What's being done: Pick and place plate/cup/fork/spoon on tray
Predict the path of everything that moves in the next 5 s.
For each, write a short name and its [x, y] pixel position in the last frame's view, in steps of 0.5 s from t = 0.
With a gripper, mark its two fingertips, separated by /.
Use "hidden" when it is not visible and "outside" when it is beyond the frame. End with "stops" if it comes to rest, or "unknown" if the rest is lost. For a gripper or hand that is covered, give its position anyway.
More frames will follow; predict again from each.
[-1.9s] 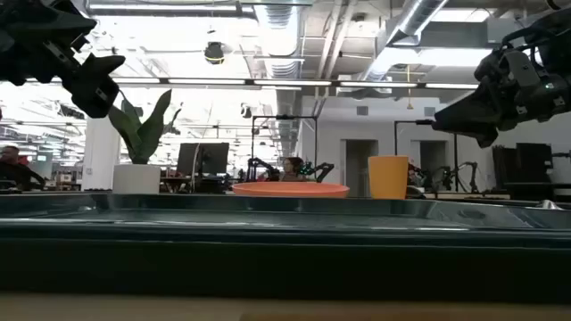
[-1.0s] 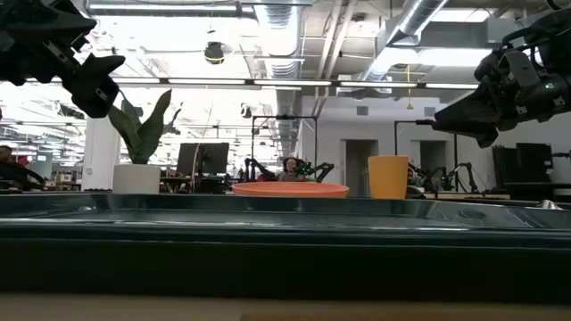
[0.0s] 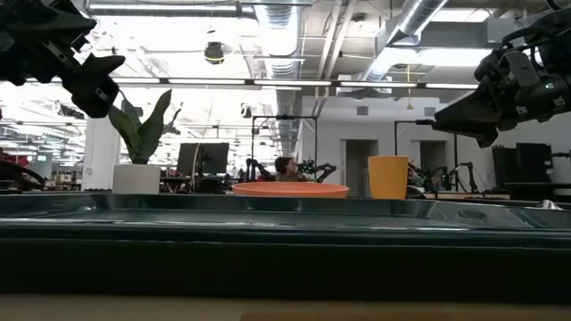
robot's left gripper: [118, 60]/[91, 29] [138, 71]/[125, 40] [147, 92]/[149, 67] [148, 49]/[143, 22] [158, 9]/outside [215, 36]/[228, 4] [267, 74]/[284, 47] [293, 79]/[307, 51] [341, 112]/[360, 90] [364, 145]/[386, 128] [358, 162]/[381, 149]
robot's right gripper: [436, 118]/[433, 128] [436, 118]/[433, 128] [436, 118]/[433, 128] [432, 105]/[432, 122] [430, 65]/[428, 86] [415, 39]/[424, 53] [411, 102]/[428, 107] [422, 112]/[440, 118] [443, 106]/[463, 112] [474, 90]/[496, 98] [482, 83]/[504, 92]

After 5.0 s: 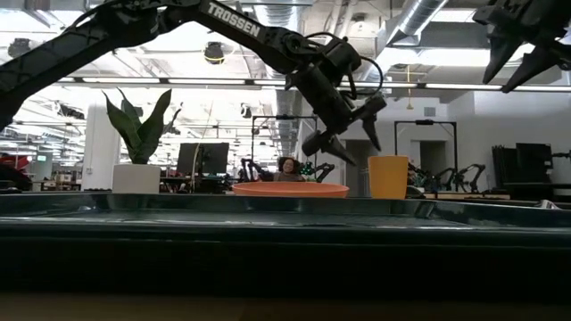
yellow-orange plastic cup: [388, 178] [388, 178] [388, 177] [393, 165] [382, 126] [330, 65] [359, 111] [329, 104] [263, 121] [192, 150] [148, 167]
robot's left gripper: [358, 162]/[381, 149] [366, 161]/[379, 154] [366, 171]/[381, 162] [375, 166]/[375, 166] [364, 109]/[364, 109] [304, 41]/[304, 41] [357, 102]/[357, 102] [331, 106]/[331, 106] [203, 107]/[203, 107] [152, 141]/[152, 140] [143, 150]/[144, 150]
robot's right gripper: [482, 83]/[504, 92] [485, 84]/[506, 93] [490, 86]/[512, 95] stops

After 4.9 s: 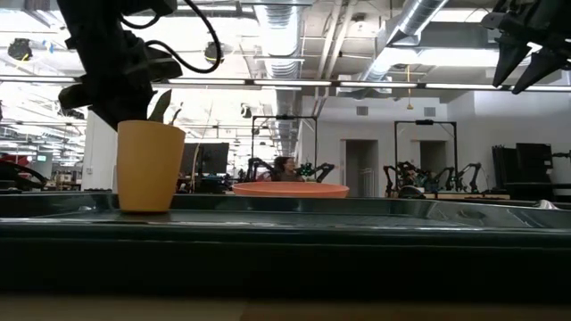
orange plate: [290, 190] [290, 190] [290, 190] [290, 190] [290, 190] [290, 190] [290, 190] [290, 190] [299, 190] [327, 163] [339, 90]
robot's left gripper: [144, 150]/[144, 150] [137, 150]/[137, 150] [134, 151]/[145, 150] [150, 126]/[171, 121] [188, 94]/[212, 82] [231, 117]/[252, 108] [234, 169]/[255, 165] [230, 179]/[251, 177] [242, 198]/[252, 197] [265, 192]/[265, 192] [292, 111]/[292, 111]

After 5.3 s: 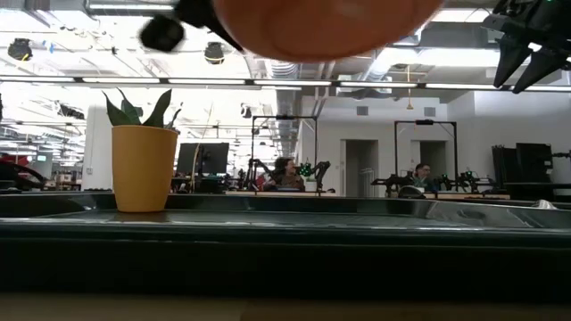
orange plate: [328, 11] [192, 25] [115, 111] [111, 185] [109, 192] stops
robot's left gripper: [245, 50]/[245, 50] [57, 36]/[57, 36] outside outside outside outside outside/[29, 99] outside/[30, 81] [28, 82]/[57, 64] [47, 84]/[72, 67] [43, 84]/[69, 67]
robot's right gripper: [494, 87]/[515, 93] [494, 87]/[515, 93] [494, 87]/[515, 93] [494, 87]/[515, 93] [494, 87]/[515, 93] [491, 93]/[511, 98] [518, 152]/[539, 155] [494, 151]/[515, 157] outside outside outside

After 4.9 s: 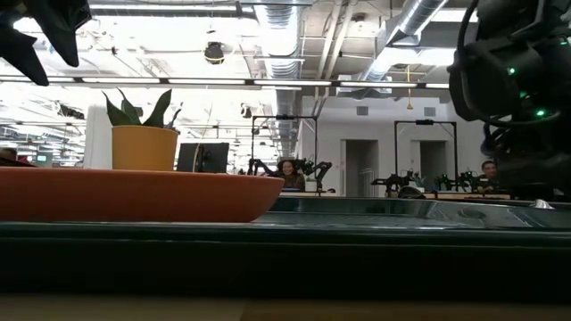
fork with red handle: [558, 209] [537, 190] [462, 134] [375, 68] [366, 62] [357, 57] [348, 52] [349, 50] [348, 52] [346, 54] [344, 59]
robot's left gripper: [47, 84]/[72, 67] [51, 71]/[79, 51] [170, 13]/outside [225, 29]/[235, 7] [262, 57]/[271, 36] [290, 73]/[296, 54] [302, 59]/[304, 42] [307, 47]/[311, 32] [308, 47]/[312, 33] [309, 41]/[312, 33] [308, 46]/[308, 45]
robot's right gripper: outside outside [482, 119]/[483, 119] [398, 78]/[398, 76] [372, 60]/[372, 58] [371, 60]/[371, 57] [371, 60]/[371, 58] [371, 61]/[371, 58] [371, 62]/[371, 58] [365, 63]/[364, 59] [365, 66]/[365, 61]

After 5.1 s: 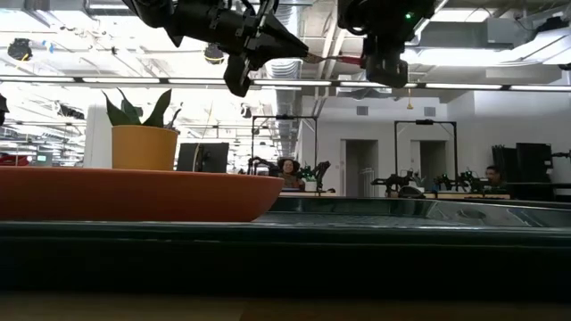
fork with red handle: [344, 60] [341, 80] [331, 95] [326, 98] [376, 103] [380, 159] [353, 182] [359, 188] [362, 202] [354, 208] [348, 214]
robot's left gripper: [308, 48]/[308, 48] [297, 73]/[297, 73] [287, 91]/[287, 91] [271, 92]/[271, 92] [312, 95]/[312, 95] [328, 134]/[328, 134] [317, 144]/[317, 144] [315, 151]/[315, 151] [311, 187]/[311, 187] [310, 186]/[309, 185] [309, 195]/[307, 189]
robot's right gripper: [365, 70]/[365, 63] [373, 106]/[386, 94] [388, 51]/[395, 73] outside outside outside/[460, 20] [462, 8]/[463, 28] stops

